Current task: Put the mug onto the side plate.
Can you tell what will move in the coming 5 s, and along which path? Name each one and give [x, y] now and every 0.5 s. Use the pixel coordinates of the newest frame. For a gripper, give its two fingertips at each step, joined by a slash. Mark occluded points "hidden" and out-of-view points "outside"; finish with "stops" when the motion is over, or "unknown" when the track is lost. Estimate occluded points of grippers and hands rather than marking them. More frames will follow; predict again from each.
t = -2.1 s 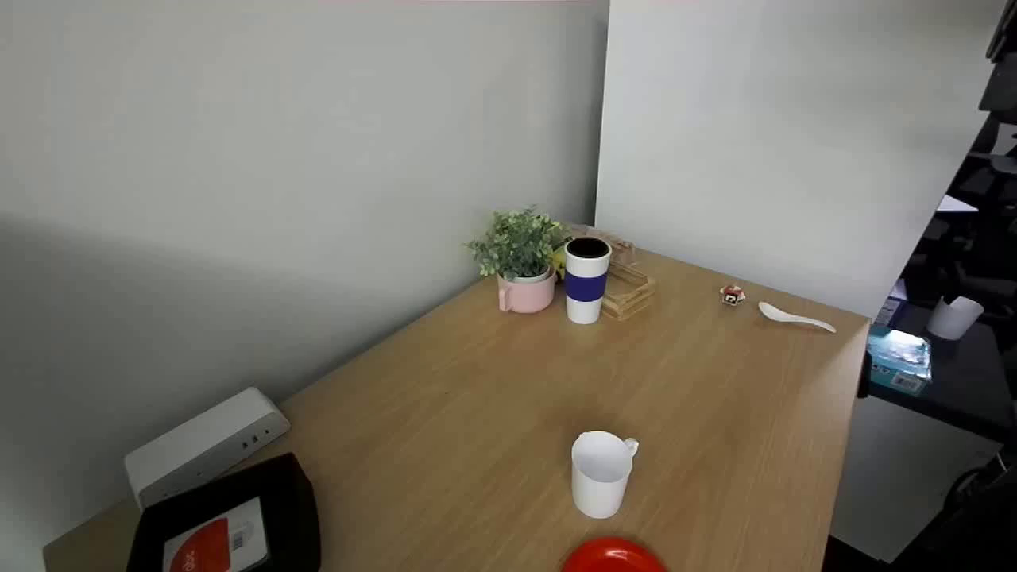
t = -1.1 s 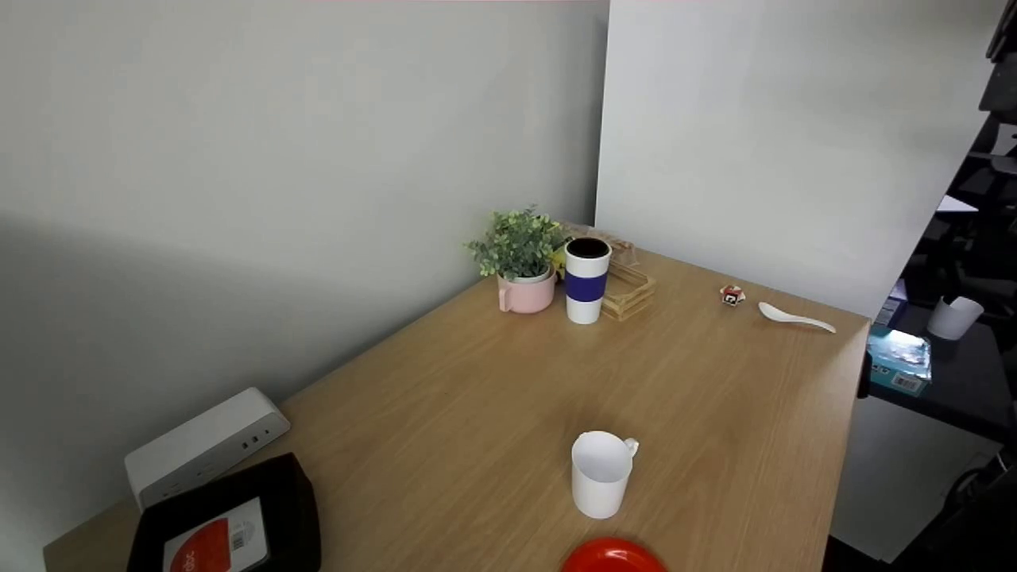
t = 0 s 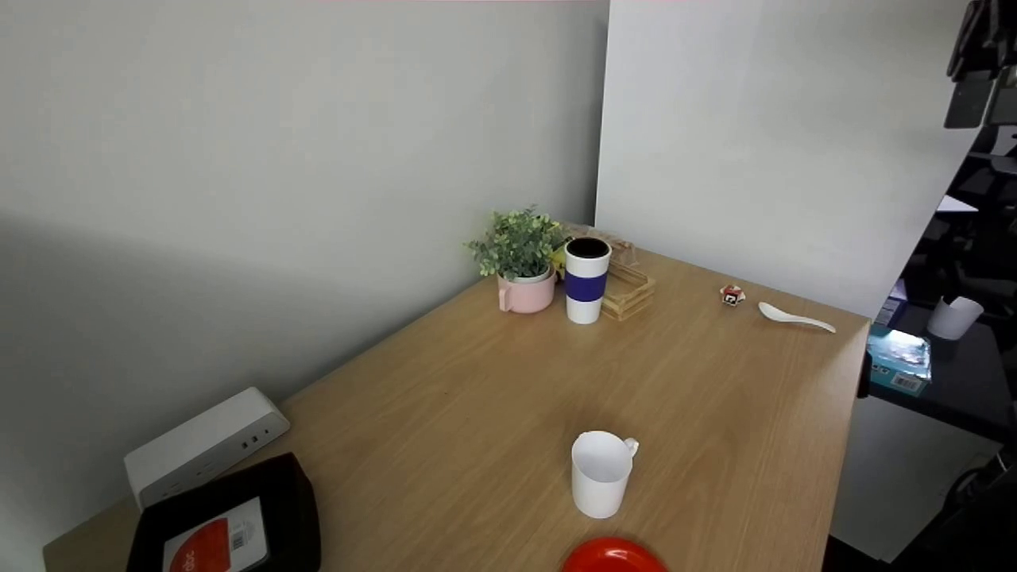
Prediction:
gripper: [959, 126]/[1000, 124] [896, 154]/[936, 157] [883, 168]/[925, 171] [770, 165]/[789, 188] [664, 215]/[675, 247] [639, 252]/[649, 284] [634, 267]/[640, 303] [610, 313]/[614, 354] [591, 338]/[593, 378] [591, 343]/[593, 384] [603, 376]/[604, 418]

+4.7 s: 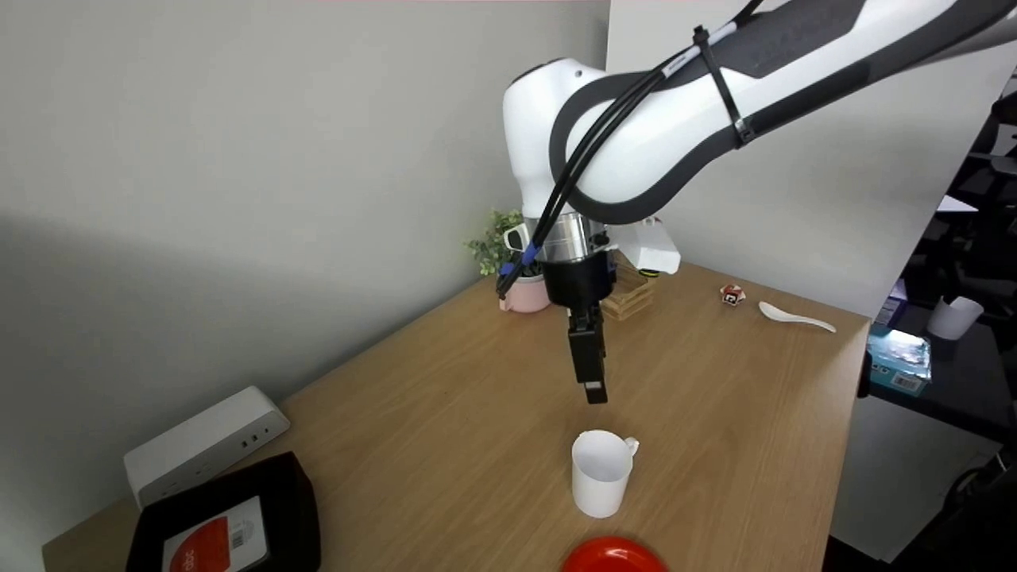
white mug: [601, 474] [601, 474] [601, 474] [601, 474] [601, 474] [593, 467] [591, 470] [579, 487] [579, 507] [626, 555] [624, 563]
gripper: [597, 359]/[598, 400] [602, 390]/[605, 432] [594, 407]/[597, 448] [595, 410]/[598, 451] [599, 431]/[601, 459] [599, 439]/[599, 444] [593, 442]/[593, 443] [584, 458]/[584, 459] [584, 472]/[583, 473] [632, 528]/[631, 529] [632, 531]/[631, 532]

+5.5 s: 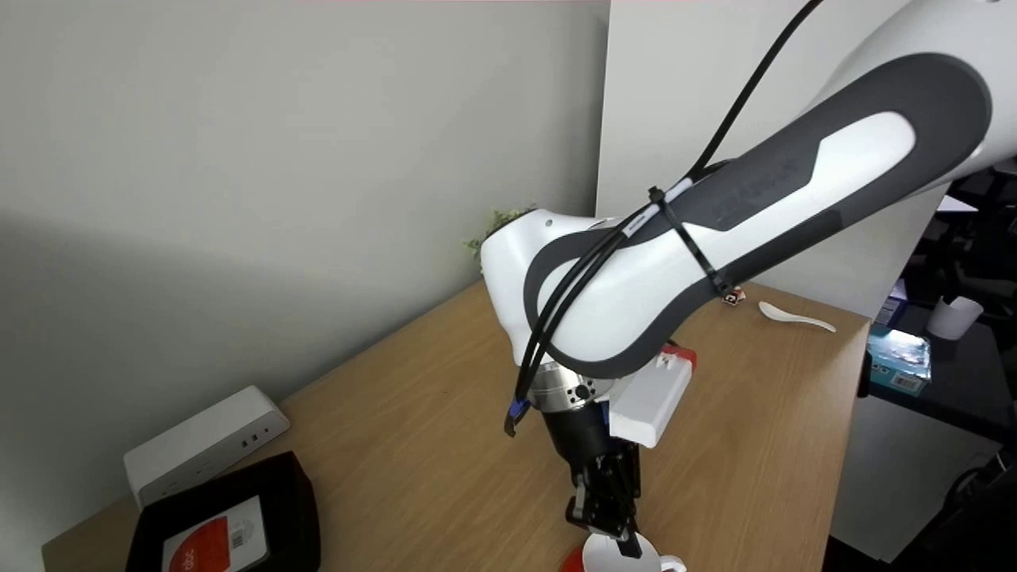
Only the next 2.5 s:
white mug: [621, 570] [612, 569] [591, 567] [583, 568] [575, 570] [569, 570]
red side plate: [613, 569] [608, 569] [597, 569] [588, 569] [579, 569] [572, 569]
gripper: [633, 550]/[632, 552] [626, 545]/[614, 565] [614, 539]/outside [615, 545]/outside [635, 552]/outside [668, 567]/outside

